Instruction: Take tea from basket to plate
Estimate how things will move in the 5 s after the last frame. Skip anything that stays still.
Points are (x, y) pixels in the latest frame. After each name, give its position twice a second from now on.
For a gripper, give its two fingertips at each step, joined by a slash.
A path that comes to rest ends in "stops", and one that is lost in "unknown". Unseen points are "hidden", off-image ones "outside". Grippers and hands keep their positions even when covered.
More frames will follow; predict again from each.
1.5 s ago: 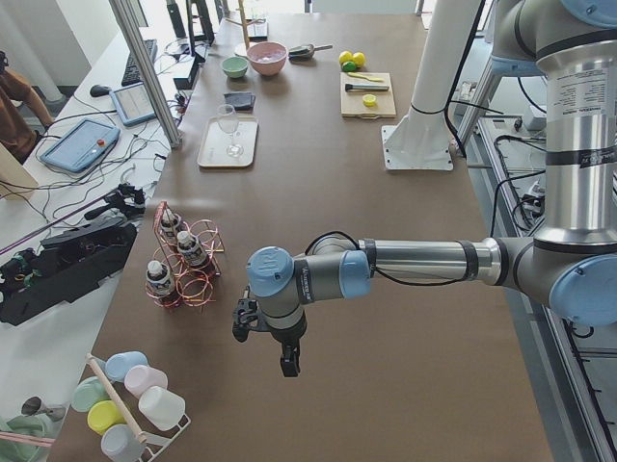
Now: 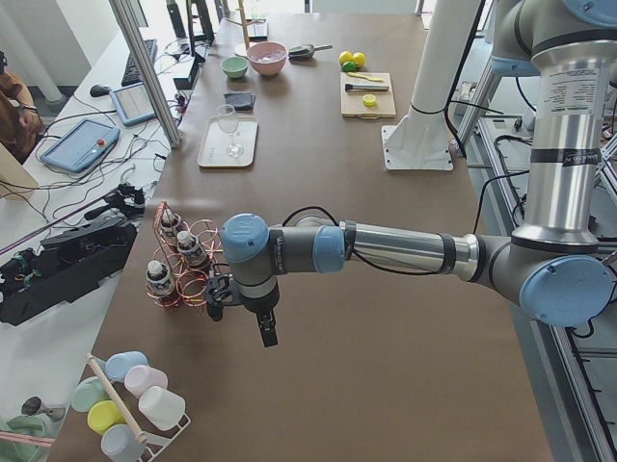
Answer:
robot's left gripper: (273, 346)/(269, 311) (245, 300)/(225, 273) (223, 258)/(194, 240) (216, 246)/(183, 232) (203, 256)/(171, 242) (186, 237)/(153, 225) (167, 237)/(132, 226) (162, 241)/(126, 233) (170, 229)/(135, 223) (179, 220)/(147, 216) (181, 223)/(152, 219)
robot's right gripper: (306, 2)/outside (304, 2)/outside (306, 5)/outside (307, 5)/outside (307, 6)/outside (307, 5)/outside (306, 5)/outside (305, 5)/outside (299, 7)/outside (293, 17)/(287, 9) (287, 20)/(277, 16)

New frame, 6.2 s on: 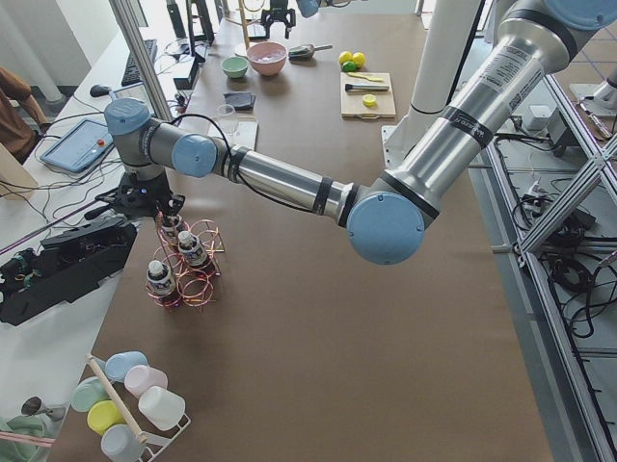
copper wire basket: (186, 262) (216, 235) (245, 208) (274, 188) (302, 169) (301, 150) (301, 139) (315, 137) (320, 132) stops
white-capped tea bottle: (174, 230) (204, 204) (234, 178) (257, 162) (280, 147) (283, 126) (287, 114) (302, 114) (307, 109) (307, 105) (312, 110)
white-capped tea bottle: (195, 253) (226, 226) (257, 200) (283, 179) (309, 159) (310, 142) (312, 132) (326, 129) (330, 124) (329, 120) (334, 123)
white-capped tea bottle: (162, 283) (192, 254) (223, 225) (254, 205) (285, 186) (285, 167) (286, 155) (299, 149) (304, 143) stops
robot's left gripper: (168, 223)/(158, 222) (167, 202)/(158, 200) (226, 157)/(218, 155) (260, 131)/(252, 130) (282, 114)/(274, 114) (298, 103)/(291, 103) (309, 92)/(302, 92) (320, 86)/(313, 86) (319, 83)/(313, 83) (322, 83)/(315, 83) (325, 85)/(319, 85)

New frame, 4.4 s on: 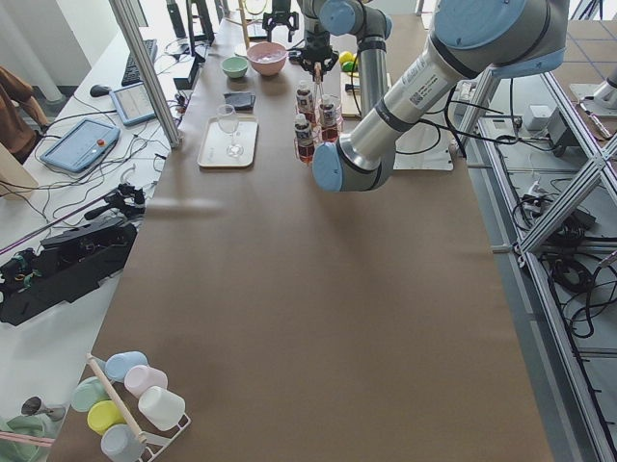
white-capped tea bottle: (306, 104) (311, 108) (316, 113) (316, 115) (312, 115) stops
white-capped tea bottle: (304, 139) (307, 140) (310, 142) (311, 143) (310, 145) stops
robot's right gripper: (287, 42)/(268, 41) (286, 42)/(267, 41) (285, 42)/(267, 41) (288, 47)/(268, 45) (300, 63)/(279, 63) (312, 79)/(291, 79) (316, 84)/(295, 84) (313, 90)/(293, 89) (315, 98)/(296, 96) (312, 99)/(298, 98) (308, 99)/(301, 99)

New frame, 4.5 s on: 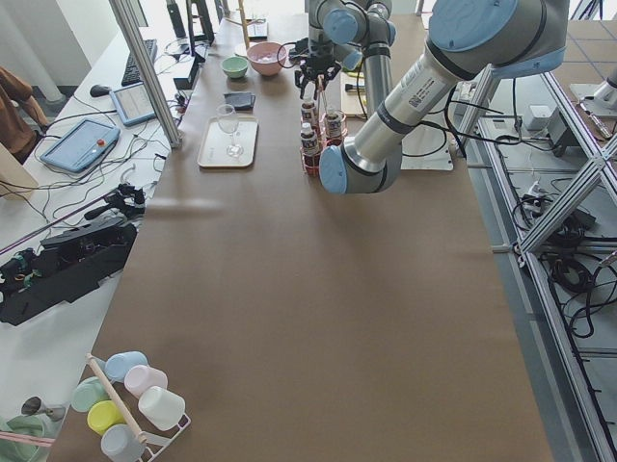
copper wire basket: (323, 137) (322, 135) (321, 134) (319, 133) (318, 130) (316, 130) (313, 130) (306, 132) (299, 136) (291, 140) (268, 164)
white-capped tea bottle: (309, 117) (309, 114) (308, 110) (305, 100) (301, 86) (283, 76) (261, 67) (248, 74) (240, 90) (232, 106) (230, 110)
white-capped tea bottle: (334, 129) (332, 128) (331, 127) (330, 126) (328, 125) (325, 124) (322, 123) (316, 126) (309, 130) (302, 134) (278, 157)
white-capped tea bottle: (310, 149) (308, 148) (306, 147) (305, 145) (305, 142) (302, 142) (299, 142) (292, 145) (283, 150) (274, 155) (248, 180)
robot's left gripper: (322, 90)/(316, 90) (322, 91)/(316, 90) (322, 90)/(316, 90) (322, 91)/(316, 91) (322, 90)/(316, 89) (320, 86)/(314, 86) (315, 84)/(309, 84) (308, 87)/(302, 87) (303, 88)/(296, 87) (288, 94)/(282, 92) (266, 116)/(259, 114)
robot's right gripper: (312, 99)/(298, 98) (308, 99)/(301, 99) (306, 95)/(299, 95) (304, 85)/(296, 84) (295, 60)/(288, 60) (282, 34)/(274, 34) (262, 35)/(255, 33) (231, 50)/(225, 46) (224, 72)/(218, 69) (227, 87)/(221, 83) (227, 89)/(222, 86)

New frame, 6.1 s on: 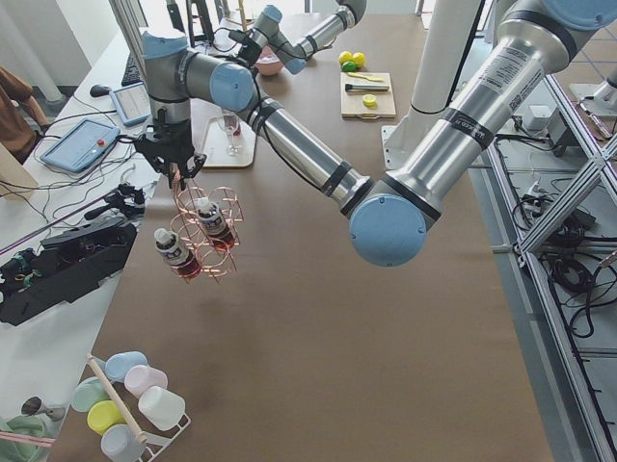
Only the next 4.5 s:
copper wire basket: (204, 232) (193, 253) (181, 275) (179, 282) (180, 286) (182, 289) stops
white-capped tea bottle: (215, 224) (204, 246) (192, 268) (190, 275) (192, 279) (195, 283) (198, 287) stops
white-capped tea bottle: (177, 253) (164, 276) (150, 299) (147, 305) (149, 309) (152, 313) (156, 316) stops
robot's left gripper: (182, 190)/(173, 189) (154, 224)/(145, 222) (150, 237)/(141, 235) (150, 244)/(141, 242) (154, 252)/(141, 249) (165, 257)/(127, 247) (183, 254)/(147, 240) (248, 292)/(222, 268) (268, 297)/(251, 268) (273, 301)/(259, 271)
robot's right gripper: (235, 88)/(220, 78) (241, 74)/(224, 68) (258, 64)/(242, 60) (266, 49)/(255, 47) (297, 38)/(290, 36) (312, 23)/(310, 19) (320, 11)/(322, 3) stops

